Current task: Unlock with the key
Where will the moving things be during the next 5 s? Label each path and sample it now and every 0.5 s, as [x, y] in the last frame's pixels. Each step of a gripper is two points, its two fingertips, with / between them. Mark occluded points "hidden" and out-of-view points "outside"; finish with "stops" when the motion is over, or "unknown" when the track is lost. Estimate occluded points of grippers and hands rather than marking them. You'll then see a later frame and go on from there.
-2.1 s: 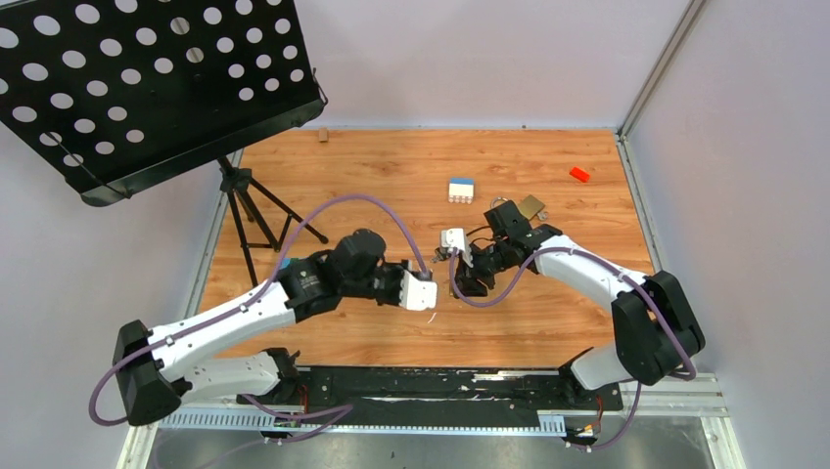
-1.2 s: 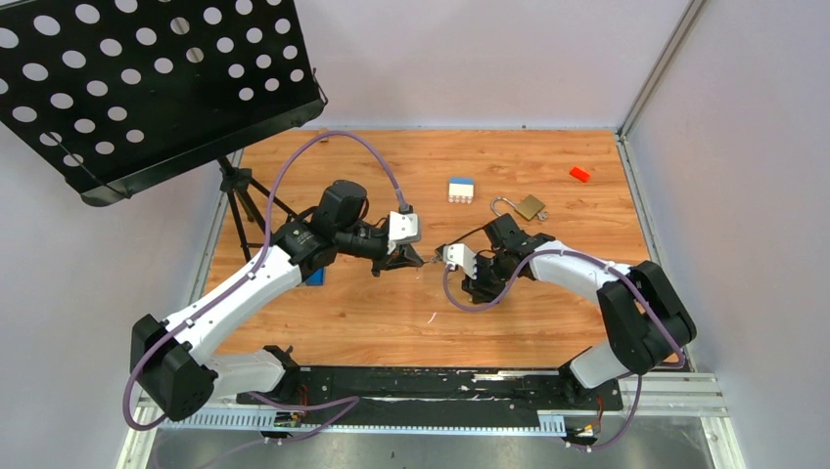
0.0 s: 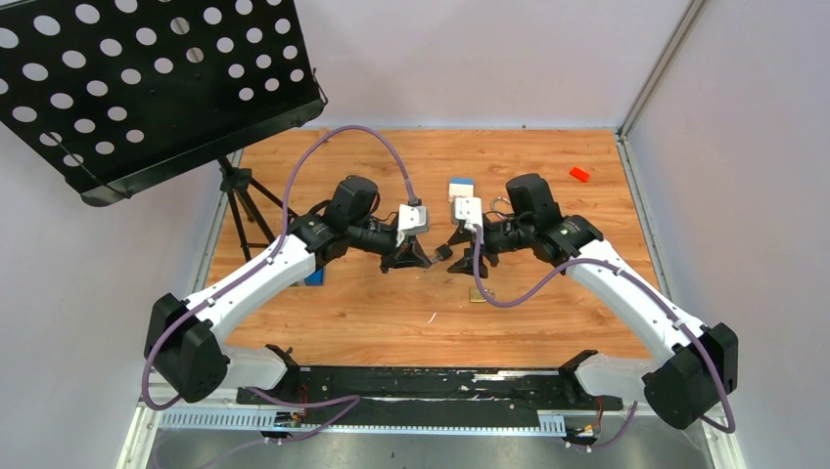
robot's left gripper: [429, 264]/[429, 264] [430, 264]/[430, 264] [431, 263]/[431, 263] [431, 258]/[431, 265] [434, 232]/[437, 260] [445, 235]/[447, 249] [447, 242]/[447, 247] [448, 246]/[448, 246] [446, 247]/[446, 247] [439, 248]/[439, 248] [435, 259]/[435, 259]
robot's right gripper: [447, 269]/[447, 245] [436, 265]/[435, 253] [433, 265]/[433, 262] [434, 263]/[434, 263] [445, 256]/[445, 255] [447, 248]/[447, 247] [449, 246]/[449, 245] [449, 247]/[449, 246] [453, 251]/[453, 248] [455, 262]/[456, 236] [449, 266]/[450, 246]

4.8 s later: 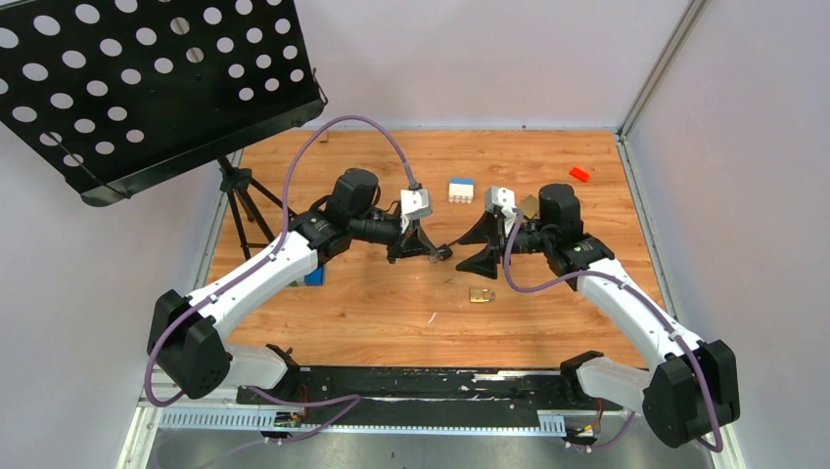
robot's right gripper: [456, 265]/[457, 242] [441, 262]/[441, 248] [442, 266]/[441, 259] [441, 265]/[440, 264] [444, 257]/[443, 257] stops

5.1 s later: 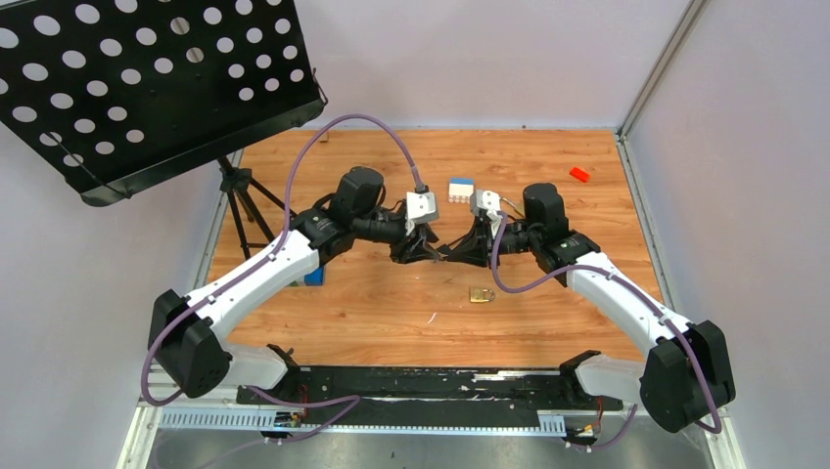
small silver key: [436, 259] [436, 259] [436, 259] [436, 259] [436, 259] [438, 259] [438, 259] [438, 259] [432, 256] [425, 255] [413, 265]
robot's left gripper: [437, 241]/[439, 255] [442, 248]/[443, 255] [443, 251]/[443, 257] [440, 249]/[441, 258] [444, 250]/[444, 252] [445, 253]/[445, 253] [445, 255]/[445, 255] [445, 254]/[445, 254] [442, 248]/[442, 248] [422, 251]/[422, 251] [410, 264]/[410, 264]
robot's right gripper: [447, 256]/[447, 256] [447, 256]/[447, 256] [447, 257]/[447, 256] [449, 257]/[449, 256] [450, 255]/[450, 254] [450, 255]/[450, 255] [450, 255]/[450, 255] [450, 255]/[450, 254] [449, 258]/[450, 249] [461, 276]/[465, 254] [481, 304]/[483, 281]

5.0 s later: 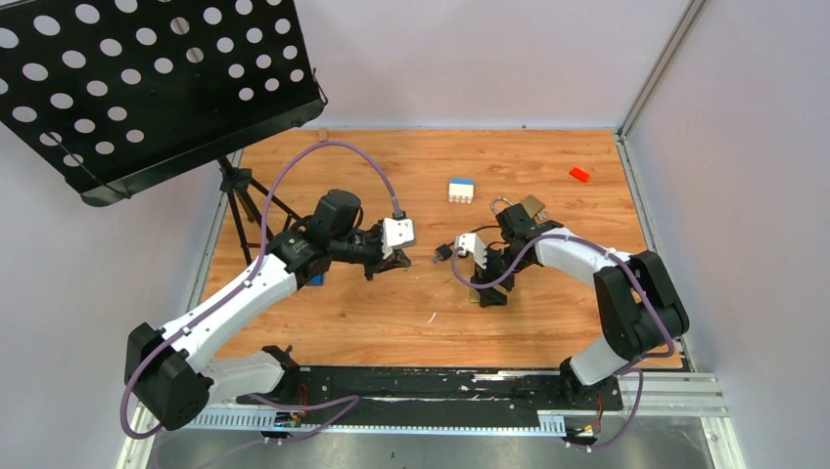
small brass padlock: [481, 295] hidden hidden hidden hidden hidden hidden [454, 294] stops
robot's left gripper: [410, 264]/[410, 264] [409, 265]/[409, 265] [408, 265]/[408, 265] [408, 265]/[408, 265] [407, 264]/[407, 264] [409, 270]/[409, 270] [429, 289]/[429, 289] [431, 290]/[431, 290] [435, 292]/[435, 292] [434, 295]/[434, 295] [436, 301]/[436, 301]
robot's right gripper: [481, 304]/[483, 281] [475, 302]/[475, 281] [475, 303]/[474, 282] [476, 304]/[474, 288] [476, 303]/[475, 290] [458, 284]/[456, 269] [446, 290]/[440, 277] [449, 300]/[442, 287] [450, 304]/[442, 291] stops

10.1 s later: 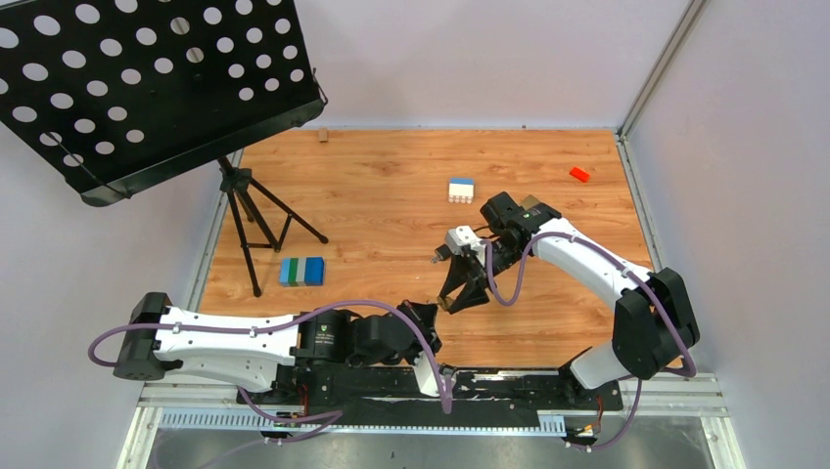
robot's left gripper: [436, 307]/[436, 307] [439, 310]/[439, 310] [439, 312]/[439, 312] [438, 312]/[438, 312] [438, 314]/[438, 314] [441, 317]/[441, 317] [443, 317]/[443, 317] [438, 312]/[438, 312] [436, 310]/[436, 310] [433, 306]/[433, 306] [417, 286]/[417, 286]

